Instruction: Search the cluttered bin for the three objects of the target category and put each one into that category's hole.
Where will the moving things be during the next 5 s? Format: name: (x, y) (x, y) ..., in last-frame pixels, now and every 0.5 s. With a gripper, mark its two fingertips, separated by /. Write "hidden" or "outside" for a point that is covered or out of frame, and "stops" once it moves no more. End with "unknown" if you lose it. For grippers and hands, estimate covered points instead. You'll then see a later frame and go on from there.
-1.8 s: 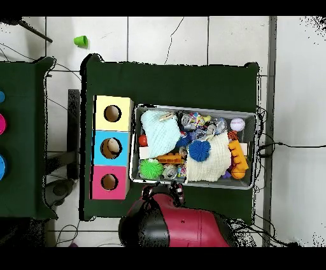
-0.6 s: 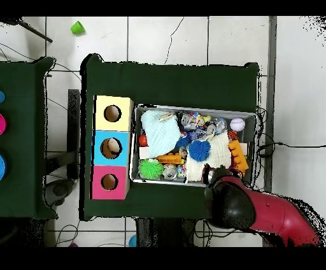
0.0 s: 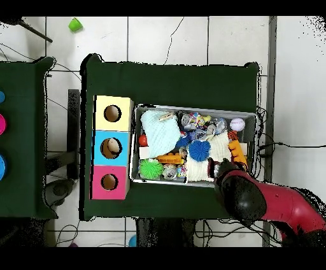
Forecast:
green plastic cup: (75, 25) (72, 22) (68, 20) (64, 18) (60, 18) (57, 17) stops
gripper: (216, 158)/(227, 158) (210, 149)/(222, 148) (210, 128)/(222, 126) (225, 114)/(237, 112) (236, 110)/(248, 109) (227, 115)/(238, 113) (218, 116)/(228, 113) (218, 115)/(228, 113) (223, 110)/(234, 108) (225, 105)/(236, 103) (223, 107)/(234, 105)

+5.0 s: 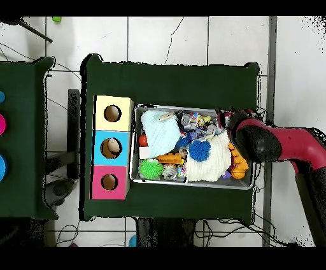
gripper: (223, 108)/(233, 106) (224, 112)/(234, 110) (231, 112)/(240, 109) (233, 112)/(243, 109) (234, 116)/(244, 113) (234, 118)/(243, 115) (232, 119)/(242, 116) (231, 118)/(241, 115) (227, 120)/(236, 117) (224, 124)/(233, 122) (224, 126)/(234, 124)

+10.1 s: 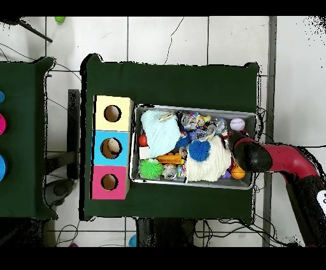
long orange toy brick: (238, 155) (238, 155) (238, 155) (238, 155) (238, 157) (239, 160) stops
gripper: (223, 133)/(232, 130) (226, 132)/(235, 129) (234, 130)/(243, 127) (235, 133)/(244, 130) (233, 139)/(241, 136) (232, 141)/(241, 138) (232, 142)/(241, 139) (234, 143)/(243, 140) (234, 142)/(243, 140) (234, 141)/(243, 139) (231, 141)/(240, 139)

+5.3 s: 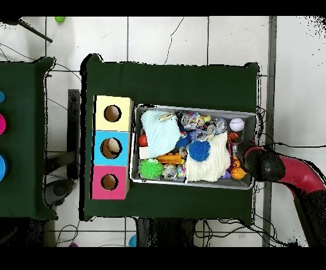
orange striped plush tiger: (233, 138) (232, 137) (233, 136) (233, 136) (233, 136) (233, 136) (233, 137) (234, 137) (235, 137) (238, 137) (248, 137)
gripper: (228, 141)/(237, 139) (225, 139)/(234, 137) (225, 135)/(234, 133) (228, 132)/(236, 128) (226, 131)/(235, 127) (225, 136)/(234, 132) (227, 137)/(236, 134) (228, 137)/(236, 133) (234, 134)/(234, 134) (236, 134)/(236, 134) (247, 135)/(247, 135)

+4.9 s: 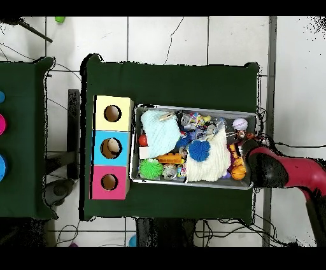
orange striped plush tiger: (247, 137) (256, 137) (231, 140) (194, 149) (162, 164) (142, 178) (127, 189) (114, 195) (119, 190) (118, 188) (110, 195)
gripper: (245, 135)/(245, 135) (254, 135)/(254, 135) (235, 138)/(235, 138) (191, 151)/(191, 151) (162, 166)/(162, 166) (146, 180)/(146, 180) (126, 188)/(126, 188) (114, 197)/(114, 197) (119, 188)/(119, 188) (119, 187)/(119, 187) (111, 194)/(111, 194)

